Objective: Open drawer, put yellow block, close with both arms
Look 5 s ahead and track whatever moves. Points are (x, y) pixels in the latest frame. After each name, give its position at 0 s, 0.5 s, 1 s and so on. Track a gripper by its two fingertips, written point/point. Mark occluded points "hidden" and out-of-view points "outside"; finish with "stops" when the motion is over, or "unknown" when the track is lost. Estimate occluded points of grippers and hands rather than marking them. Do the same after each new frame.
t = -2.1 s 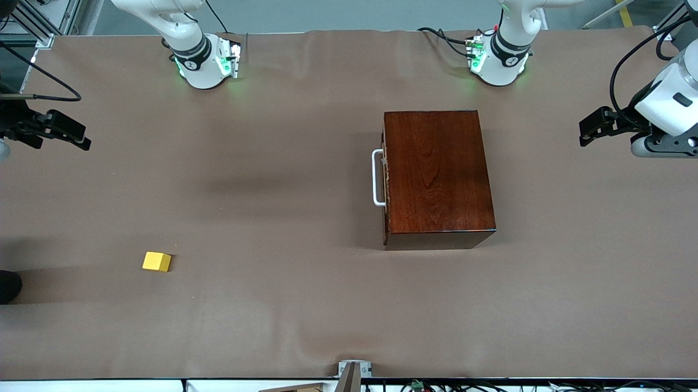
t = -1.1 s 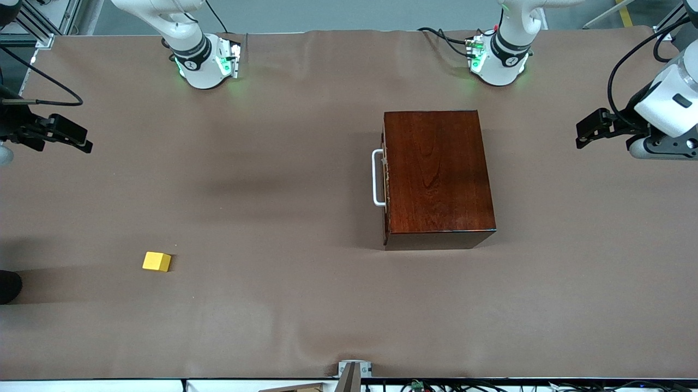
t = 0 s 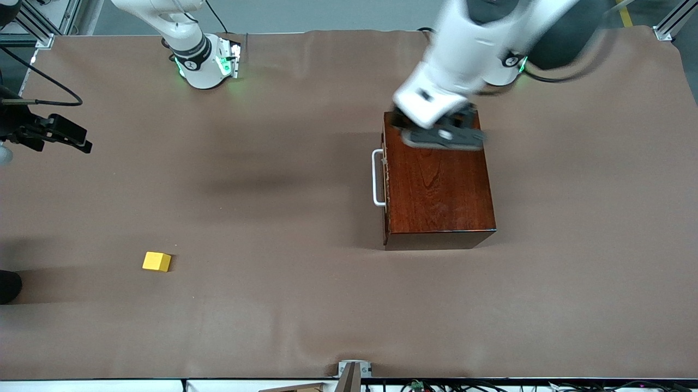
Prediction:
wooden drawer with white handle: (425, 179) (425, 179) (425, 179) (425, 179) (425, 179) (425, 179) (425, 179) (424, 179) (422, 179) (418, 179) (407, 179)
robot's left gripper: (402, 133)/(444, 135) (339, 119)/(377, 118) (335, 138)/(368, 137) (348, 161)/(379, 159) (347, 167)/(377, 165) (351, 170)/(379, 169) (348, 173)/(376, 172) (344, 176)/(373, 174) (340, 179)/(369, 176) (334, 180)/(364, 177) (326, 181)/(356, 178)
robot's right gripper: (45, 147)/(89, 149) (45, 147)/(89, 149) (45, 147)/(89, 149) (49, 150)/(92, 152) (54, 155)/(96, 157) (54, 179)/(96, 182) (45, 206)/(84, 212) (77, 231)/(112, 235) (106, 248)/(139, 251) stops

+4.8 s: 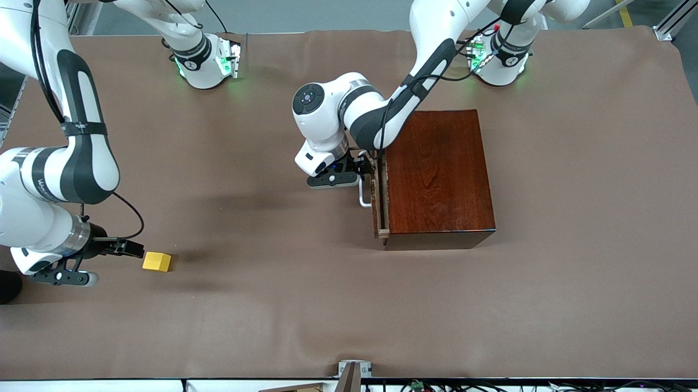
yellow block: (157, 261) (157, 261) (157, 261) (157, 261) (157, 261) (157, 261) (158, 261) (158, 261) (158, 261) (160, 262) (180, 253)
wooden drawer with white handle: (416, 179) (397, 179) (379, 179) (374, 179) stops
robot's left gripper: (331, 181)/(361, 178) (305, 178)/(336, 178) (297, 176)/(328, 177) (291, 174)/(321, 176) (287, 178)/(318, 179) (316, 181)/(353, 177) (448, 173)/(492, 164) (537, 161)/(580, 153) (566, 149)/(612, 151) (567, 150)/(612, 153) (575, 156)/(621, 157)
robot's right gripper: (106, 251)/(140, 254) (113, 253)/(145, 256) (117, 255)/(149, 258) (123, 256)/(155, 258) (130, 262)/(164, 260) (123, 263)/(156, 262) (131, 263)/(162, 265) (140, 262)/(169, 267) (148, 263)/(166, 266) (149, 263)/(166, 263) (159, 263)/(178, 256)

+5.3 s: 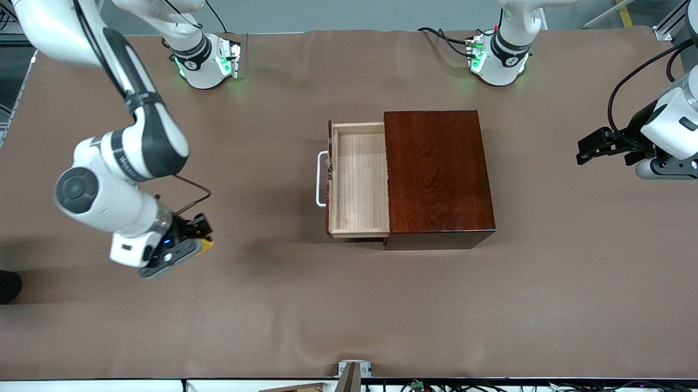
yellow block: (202, 241) (279, 208) (331, 177) (350, 181) (356, 185) stops
robot's left gripper: (580, 161)/(625, 161) (577, 162)/(622, 163) (577, 162)/(622, 163) (577, 162)/(621, 163) (576, 162)/(621, 163) (576, 163)/(621, 164) (575, 164)/(620, 165) (556, 163)/(600, 166) (486, 144)/(528, 156) (386, 96)/(417, 123) (313, 121)/(323, 154)
robot's right gripper: (190, 249)/(208, 239) (272, 216)/(283, 198) (332, 184)/(333, 165) (354, 188)/(352, 170) (360, 192)/(357, 175) (361, 194)/(358, 170) (358, 199)/(357, 170) (315, 214)/(323, 183) (195, 255)/(220, 224) (113, 236)/(154, 209) (77, 193)/(124, 176)

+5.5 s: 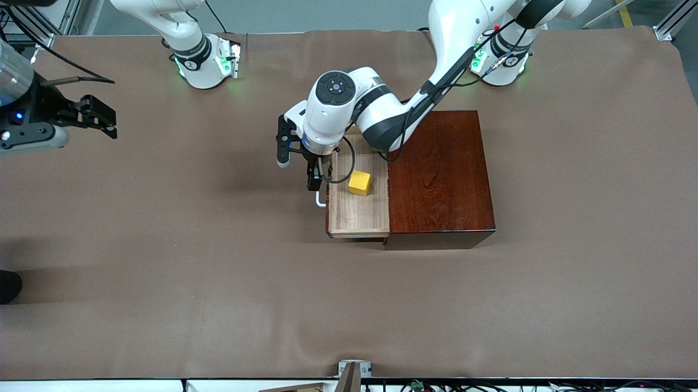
yellow block: (360, 183) (360, 183) (360, 183) (369, 183) (382, 183) hidden hidden hidden hidden hidden hidden
wooden drawer with white handle: (371, 179) (371, 179) (371, 179) (380, 179) (402, 179) (419, 179) (422, 179) stops
robot's left gripper: (309, 156)/(310, 185) (313, 164)/(313, 193) (321, 168)/(321, 197) (332, 169)/(332, 197) (351, 169)/(353, 198) (372, 169)/(374, 198) (381, 169)/(383, 198) (356, 172)/(365, 199) (349, 161)/(385, 171) (454, 164)/(499, 160) (543, 161)/(588, 154)
robot's right gripper: (65, 144)/(114, 135) (47, 131)/(94, 130) (45, 134)/(91, 134) (41, 136)/(87, 136) (42, 137)/(88, 137) (43, 137)/(88, 137) (43, 136)/(85, 137) stops

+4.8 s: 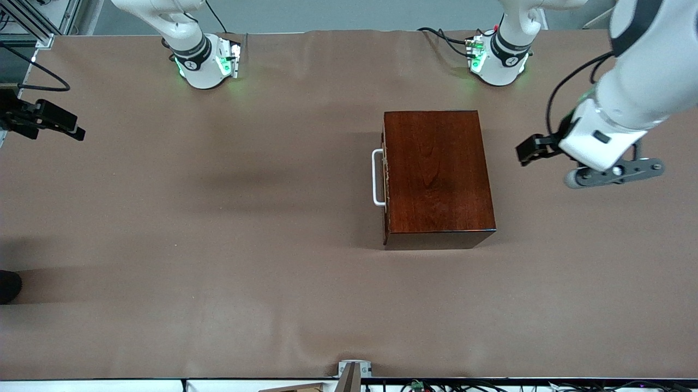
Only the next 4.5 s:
robot's left gripper: (522, 162)/(567, 155) (570, 155)/(615, 152) (580, 147)/(627, 147) (584, 149)/(632, 149) (585, 151)/(632, 151) stops

